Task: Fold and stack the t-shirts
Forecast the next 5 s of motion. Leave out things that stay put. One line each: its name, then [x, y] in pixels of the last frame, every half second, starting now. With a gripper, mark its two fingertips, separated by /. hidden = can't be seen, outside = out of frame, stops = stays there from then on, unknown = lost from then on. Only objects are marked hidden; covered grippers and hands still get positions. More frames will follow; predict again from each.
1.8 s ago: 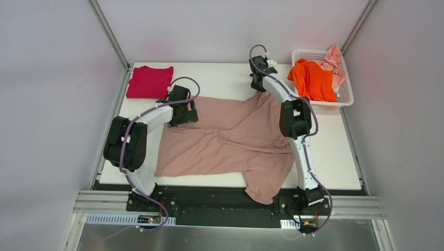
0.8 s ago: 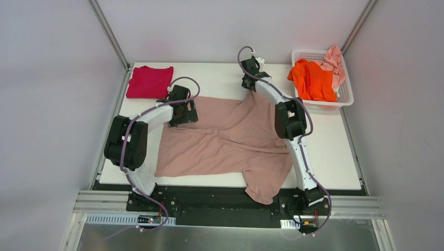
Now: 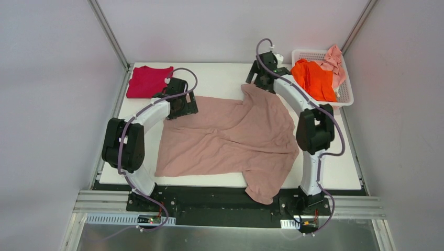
dusty pink t-shirt: [231, 140] [231, 139] [230, 137] [230, 132] [229, 126] stops
robot's left gripper: [176, 116]/[194, 111] [177, 105]/[193, 98] [175, 101]/[189, 91] [174, 95]/[187, 84] [173, 88]/[185, 78] [167, 86]/[182, 75] [146, 146]/[162, 132] [149, 176]/[159, 161] [152, 174]/[158, 164] [156, 165]/[160, 159] [159, 161]/[159, 160]
robot's right gripper: [252, 82]/[269, 89] [259, 94]/[275, 101] [263, 89]/[279, 97] [264, 82]/[278, 90] [264, 73]/[277, 82] [258, 70]/[273, 77] [245, 133]/[266, 134] [254, 178]/[273, 177] [257, 186]/[271, 186] [259, 185]/[271, 186] [266, 184]/[266, 184]

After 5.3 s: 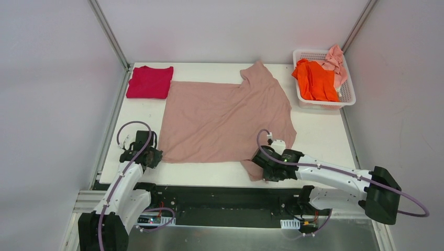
dusty pink t-shirt: [229, 123] [228, 118] [228, 114] [228, 112] stops
robot's left gripper: [159, 158]/[159, 158] [158, 144]/[159, 143] [159, 133]/[159, 132] [159, 129]/[159, 128] [156, 122]/[156, 122] [159, 120]/[160, 119] [154, 122]/[168, 110] [171, 119]/[188, 109] [175, 132]/[192, 123] stops
robot's right gripper: [267, 177]/[268, 177] [269, 153]/[269, 153] [270, 135]/[270, 135] [270, 124]/[270, 124] [272, 120]/[273, 120] [272, 117]/[272, 117] [264, 107]/[275, 111] [253, 115]/[269, 126] [245, 103]/[260, 113] [249, 89]/[265, 98] [246, 117]/[263, 125]

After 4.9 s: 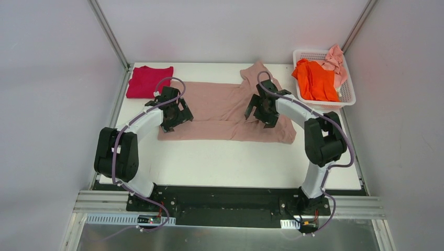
dusty pink t-shirt: [229, 110] [229, 110] [229, 110] [229, 110] [229, 110] [229, 109] [230, 109] [230, 111] [230, 122] [230, 133] [230, 137]
robot's left gripper: [174, 129]/[191, 120] [174, 129]/[191, 120] [174, 129]/[191, 121] [174, 130]/[191, 121] [175, 129]/[192, 121] [174, 131]/[191, 123] [175, 131]/[192, 122] [178, 124]/[194, 116] [176, 138]/[192, 129] [169, 160]/[185, 148] [155, 113]/[173, 102]
robot's right gripper: [248, 118]/[265, 126] [240, 106]/[256, 114] [234, 95]/[249, 104] [233, 92]/[248, 99] [252, 100]/[268, 108] [256, 100]/[270, 110] [259, 96]/[274, 106] [258, 119]/[275, 127] [263, 135]/[280, 144] [265, 156]/[283, 166] [258, 90]/[276, 99]

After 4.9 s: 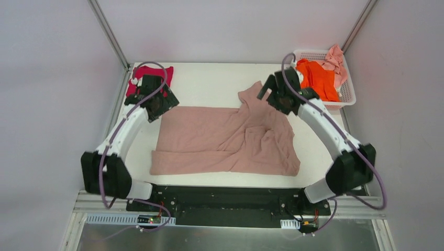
dusty pink t-shirt: [230, 137] [230, 137] [230, 137] [230, 137] [230, 137] [230, 138] [229, 144] [228, 149] stops
robot's left gripper: [157, 116]/[175, 104] [153, 109]/[169, 101] [158, 110]/[170, 104] [165, 108]/[166, 107] [165, 110]/[166, 110] [164, 112]/[164, 112] [159, 126]/[159, 126] [155, 133]/[155, 133] [154, 141]/[155, 141] [144, 151]/[161, 137] [162, 144]/[180, 133]
robot's right gripper: [260, 97]/[277, 108] [246, 74]/[263, 77] [252, 78]/[266, 86] [250, 80]/[257, 84] [251, 86]/[251, 86] [251, 84]/[251, 84] [261, 109]/[261, 109] [275, 122]/[275, 122] [277, 135]/[277, 135] [270, 153]/[286, 163] [256, 130]/[272, 139]

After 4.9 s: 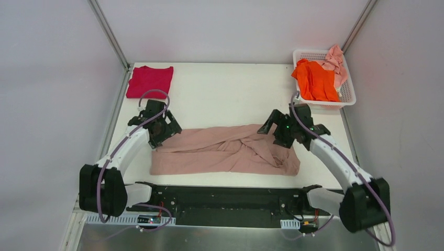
dusty pink t-shirt: [228, 150] [228, 150] [228, 150] [228, 150] [228, 150] [223, 141] [216, 128] [220, 123] stops
robot's left gripper: [161, 143]/[178, 132] [163, 146]/[180, 136] [161, 146]/[178, 136] [168, 142]/[186, 134] [173, 151]/[192, 145] [175, 153]/[193, 144] [194, 151]/[211, 142] [220, 155]/[237, 147] [220, 151]/[239, 145] [190, 156]/[211, 153] [188, 172]/[199, 170]
robot's right gripper: [258, 132]/[273, 142] [245, 133]/[261, 141] [239, 159]/[256, 161] [257, 145]/[275, 154] [269, 150]/[283, 164] [262, 130]/[277, 141] [241, 81]/[251, 94] [232, 67]/[238, 81] [234, 61]/[244, 73] [248, 89]/[264, 100] [243, 159]/[259, 168]

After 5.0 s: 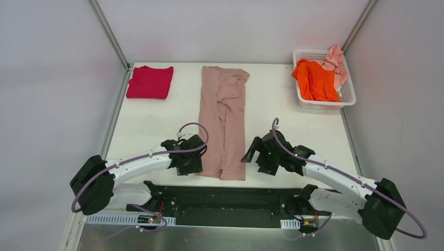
dusty pink t-shirt: [223, 123] [223, 123] [223, 125] [221, 130] [222, 117] [222, 110] stops
robot's left gripper: [188, 173]/[199, 171] [198, 170]/[199, 170] [200, 174]/[201, 174] [194, 177]/[195, 177] [197, 142]/[197, 142] [198, 119]/[199, 119] [200, 112]/[200, 112] [198, 114]/[201, 113] [183, 115]/[201, 109] [170, 137]/[189, 129] [169, 137]/[188, 128]
robot's right gripper: [242, 161]/[258, 170] [236, 173]/[249, 179] [242, 181]/[242, 181] [243, 182]/[243, 182] [241, 140]/[241, 140] [243, 117]/[243, 117] [242, 112]/[242, 112] [241, 111]/[242, 112] [232, 110]/[248, 117] [209, 119]/[226, 122] [210, 101]/[225, 105]

